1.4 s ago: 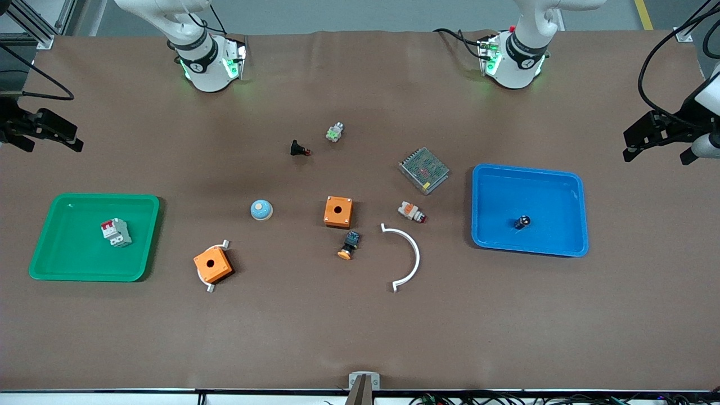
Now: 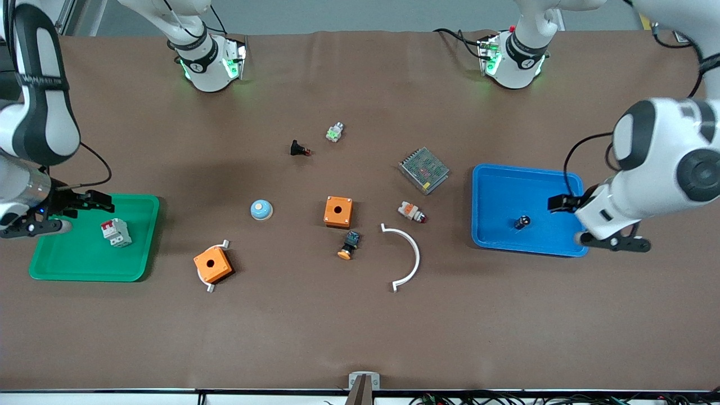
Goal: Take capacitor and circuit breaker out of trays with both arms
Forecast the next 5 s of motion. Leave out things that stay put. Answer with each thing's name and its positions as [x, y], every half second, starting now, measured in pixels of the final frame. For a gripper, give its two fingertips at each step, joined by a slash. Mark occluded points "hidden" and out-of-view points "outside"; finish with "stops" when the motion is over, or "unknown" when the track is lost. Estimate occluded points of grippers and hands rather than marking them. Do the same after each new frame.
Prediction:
white circuit breaker with red switches: [116, 232] [116, 232] [116, 232] [119, 232] [137, 233] [156, 234] [219, 231] [281, 228] stops
small black capacitor: [522, 223] [522, 223] hidden hidden hidden [509, 240] [460, 245] [411, 250] hidden hidden hidden
robot's left gripper: [553, 210]/[591, 214] [518, 232]/[551, 236] [508, 227]/[538, 232] [511, 220]/[536, 224] [518, 218]/[528, 220] [508, 237]/[519, 239] [453, 241]/[465, 240] [412, 254]/[423, 252] [381, 252]/[391, 249] [376, 249]/[386, 246] [373, 255]/[390, 250]
robot's right gripper: [77, 215]/[112, 210] [90, 229]/[119, 219] [100, 235]/[123, 224] [106, 235]/[118, 229] [103, 238]/[115, 232] [145, 237]/[159, 234] [223, 228]/[237, 229] [273, 226]/[286, 229] [273, 227]/[290, 230] [253, 227]/[283, 234] [173, 212]/[209, 222]

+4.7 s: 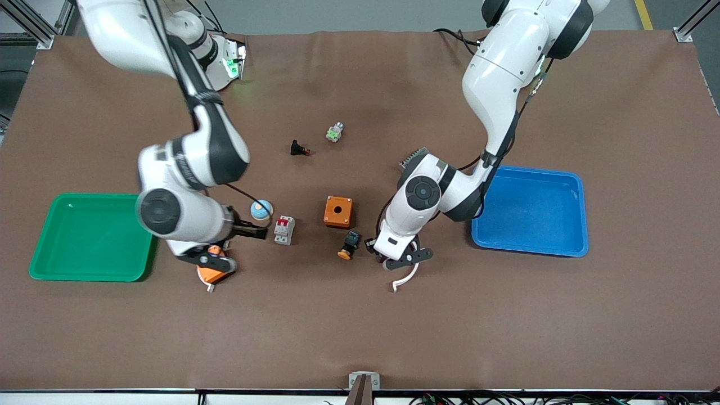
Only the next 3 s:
robot's left gripper: [375, 252]/[386, 249] [373, 258]/[392, 253] [410, 264]/[443, 256] [489, 243]/[528, 238] [545, 200]/[588, 197] [548, 171]/[592, 171] [562, 161]/[611, 165]
robot's right gripper: [226, 222]/[259, 231] [122, 207]/[161, 214] [43, 182]/[87, 183] [49, 160]/[91, 160] [44, 144]/[86, 144] [36, 143]/[79, 143] [37, 141]/[79, 140]

